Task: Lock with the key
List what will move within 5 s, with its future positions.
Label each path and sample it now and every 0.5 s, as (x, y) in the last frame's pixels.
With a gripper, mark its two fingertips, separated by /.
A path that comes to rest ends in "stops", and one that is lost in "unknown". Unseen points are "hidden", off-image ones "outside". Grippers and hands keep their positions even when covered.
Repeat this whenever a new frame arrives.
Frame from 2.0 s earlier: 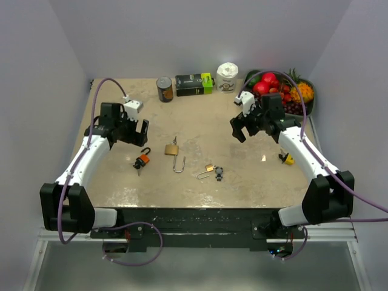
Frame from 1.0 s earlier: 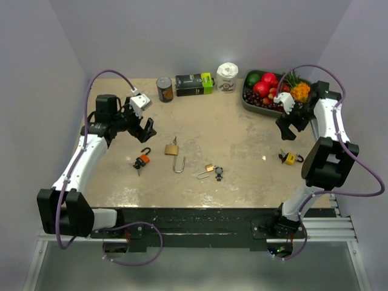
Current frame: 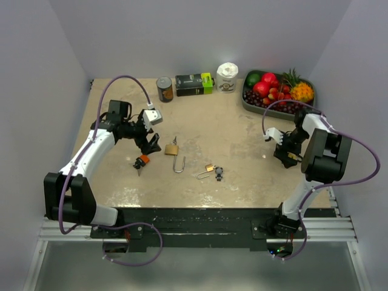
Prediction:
yellow padlock: (294, 158) (288, 155) (274, 143) (243, 117) (230, 115) (226, 118) (225, 118) (225, 118) (225, 118) (225, 118) (213, 118)
robot's left gripper: (153, 132)/(161, 149) (153, 132)/(161, 149) (154, 123)/(166, 137) (180, 120)/(192, 127) (211, 127)/(221, 133) (219, 126)/(226, 130) (222, 124)/(226, 126) (223, 123)/(226, 125) (222, 125)/(225, 127) (223, 126)/(224, 127) (208, 126)/(209, 127)
robot's right gripper: (286, 167)/(288, 152) (287, 161)/(289, 153) (261, 143)/(266, 137) (237, 106)/(244, 110) (228, 105)/(234, 112) (225, 108)/(231, 116) (224, 108)/(230, 116) (224, 109)/(230, 117) (224, 109)/(230, 117) (223, 109)/(229, 117) (228, 97)/(241, 105)

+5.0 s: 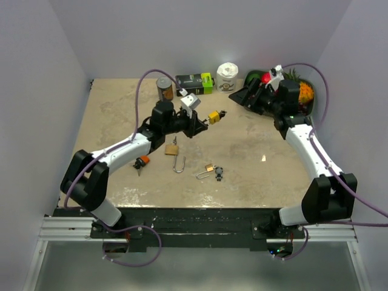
yellow padlock: (212, 118) (207, 134) (209, 140) (210, 142) (209, 141) (209, 144) (210, 147) (208, 147) (202, 144) (200, 145) (200, 146)
black-headed keys: (223, 113) (219, 133) (222, 140) (222, 142) hidden hidden hidden hidden (214, 144) (212, 146) (219, 142)
robot's left gripper: (207, 126)/(207, 127) (198, 138)/(198, 139) (200, 144)/(200, 145) (201, 146)/(201, 147) (201, 143)/(201, 145) (204, 147)/(204, 148) (206, 150)/(206, 151) (205, 153)/(205, 154) (195, 146)/(195, 147) stops
robot's right gripper: (229, 96)/(242, 103) (226, 137)/(230, 118) (221, 151)/(220, 130) (214, 152)/(213, 138) (213, 148)/(212, 140) (212, 151)/(211, 144) (211, 154)/(211, 148) (211, 156)/(211, 150) (222, 149)/(221, 133) (213, 149)/(211, 139) (209, 147)/(208, 142)

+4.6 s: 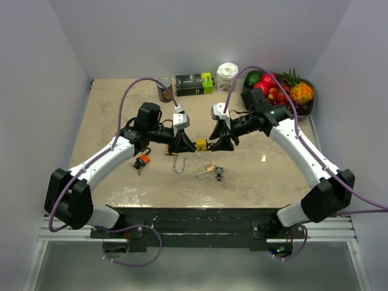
yellow padlock: (200, 145) (200, 147) (199, 148) (198, 148) (198, 146) (197, 148) (197, 149) (200, 151) (202, 153) (204, 155) (203, 156)
black-headed keys: (212, 146) (221, 141) (231, 137) (252, 135) (278, 144) (276, 143) (275, 142) hidden hidden hidden hidden
robot's left gripper: (195, 148)/(195, 149) (196, 148)/(196, 149) (194, 149)/(194, 150) (192, 151)/(192, 152) (191, 149)/(191, 150) (189, 151)/(189, 152) (189, 152)/(189, 153) (197, 149)/(197, 150) (197, 154)/(197, 155) (199, 156)/(198, 157) (198, 157)/(198, 159)
robot's right gripper: (211, 149)/(210, 139) (209, 146)/(209, 143) (218, 141)/(218, 141) (262, 128)/(262, 128) (277, 139)/(277, 139) (271, 139)/(271, 139) (266, 133)/(276, 127) (230, 149)/(232, 128) (219, 161)/(217, 142) (214, 160)/(212, 151) (214, 161)/(213, 156)

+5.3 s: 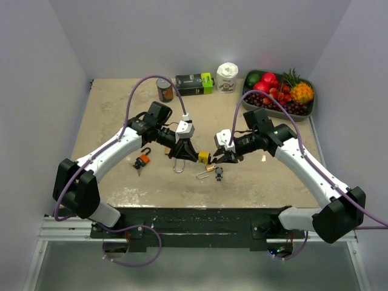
yellow padlock: (203, 157) (203, 158) (202, 159) (201, 160) (200, 159) (200, 155) (209, 153) (200, 147) (201, 144) (202, 142) (203, 139)
robot's left gripper: (198, 158)/(198, 160) (198, 159)/(198, 160) (198, 160)/(197, 161) (197, 161)/(197, 163) (195, 161)/(195, 162) (195, 157)/(195, 159) (207, 155)/(206, 156) (196, 150)/(196, 151) (196, 148)/(197, 149) (198, 145)/(198, 146) (198, 142)/(198, 143)
robot's right gripper: (215, 162)/(214, 156) (213, 160)/(212, 155) (211, 162)/(210, 158) (209, 163)/(209, 160) (206, 160)/(206, 158) (206, 153)/(206, 152) (200, 144)/(200, 143) (215, 138)/(221, 123) (213, 150)/(214, 129) (211, 143)/(212, 137) (211, 132)/(211, 132)

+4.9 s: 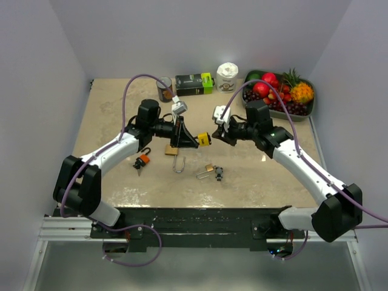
yellow padlock: (202, 140) (205, 138) (207, 137) (204, 131) (202, 128) (202, 132) (202, 136) (202, 137) (202, 139) hidden hidden
robot's left gripper: (198, 144)/(198, 145) (198, 138)/(199, 139) (204, 142)/(204, 143) (199, 135)/(200, 135) (200, 135)/(200, 135) (201, 143)/(201, 144) (199, 142)/(200, 142) (201, 143)/(201, 143) (201, 145)/(201, 146) (201, 144)/(201, 144) (190, 134)/(201, 137)
robot's right gripper: (212, 136)/(212, 135) (209, 130)/(209, 130) (207, 129)/(207, 128) (210, 126)/(210, 126) (208, 127)/(208, 127) (204, 136)/(204, 135) (209, 149)/(215, 128) (205, 151)/(204, 130) (204, 146)/(202, 136) (205, 143)/(202, 134) (218, 143)/(219, 134)

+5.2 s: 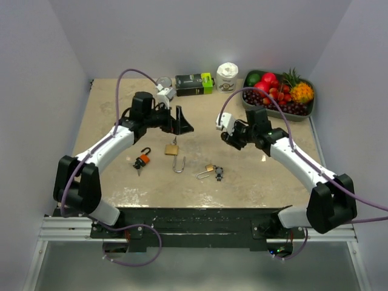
yellow padlock: hidden hidden (242, 144) (244, 144) (246, 143) (249, 142) (250, 143) (251, 144) (252, 144) (265, 142) (263, 142)
robot's left gripper: (180, 125)/(193, 129) (160, 109)/(176, 115) (157, 117)/(173, 123) (156, 118)/(172, 124) (155, 119)/(172, 124) stops
robot's right gripper: (227, 142)/(231, 133) (251, 136)/(251, 136) (243, 137)/(253, 134) (237, 146)/(246, 144) (236, 145)/(240, 144) (248, 144)/(258, 145) (242, 141)/(254, 139) (244, 142)/(257, 140) (247, 144)/(257, 143) (260, 143)/(270, 142) (254, 144)/(270, 142)

